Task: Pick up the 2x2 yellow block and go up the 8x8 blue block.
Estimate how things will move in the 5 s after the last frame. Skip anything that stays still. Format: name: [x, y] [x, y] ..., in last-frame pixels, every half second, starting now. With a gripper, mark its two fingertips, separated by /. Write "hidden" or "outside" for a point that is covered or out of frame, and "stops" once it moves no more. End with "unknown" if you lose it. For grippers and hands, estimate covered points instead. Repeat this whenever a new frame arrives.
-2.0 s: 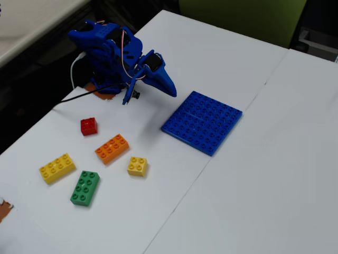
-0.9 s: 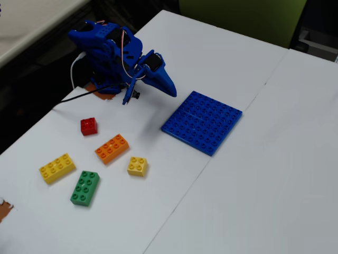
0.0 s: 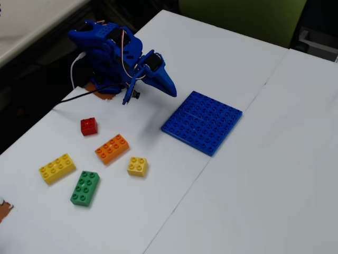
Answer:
blue robot gripper: [174, 97]/[176, 95] [174, 97]/[176, 95] [180, 98]/[182, 95] [164, 118]/[167, 115] [142, 136]/[146, 129] [130, 151]/[134, 140] [130, 159]/[137, 141] [133, 168]/[141, 148] [135, 174]/[143, 156] [135, 175]/[142, 158] [134, 176]/[142, 160]

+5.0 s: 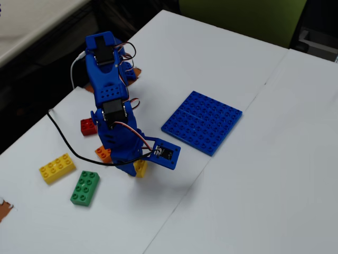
yellow 2x2 block: [138, 168] [143, 168] [158, 148] [186, 122] [194, 102] [200, 90] [201, 91] [201, 93] [200, 94] stops
blue robot gripper: [134, 176]/[142, 160] [138, 176]/[147, 161] [152, 156]/[163, 141] [178, 129]/[191, 115] [187, 109]/[199, 95] [193, 97]/[205, 83] [195, 97]/[206, 84] [195, 100]/[206, 86] [194, 101]/[205, 87] stops

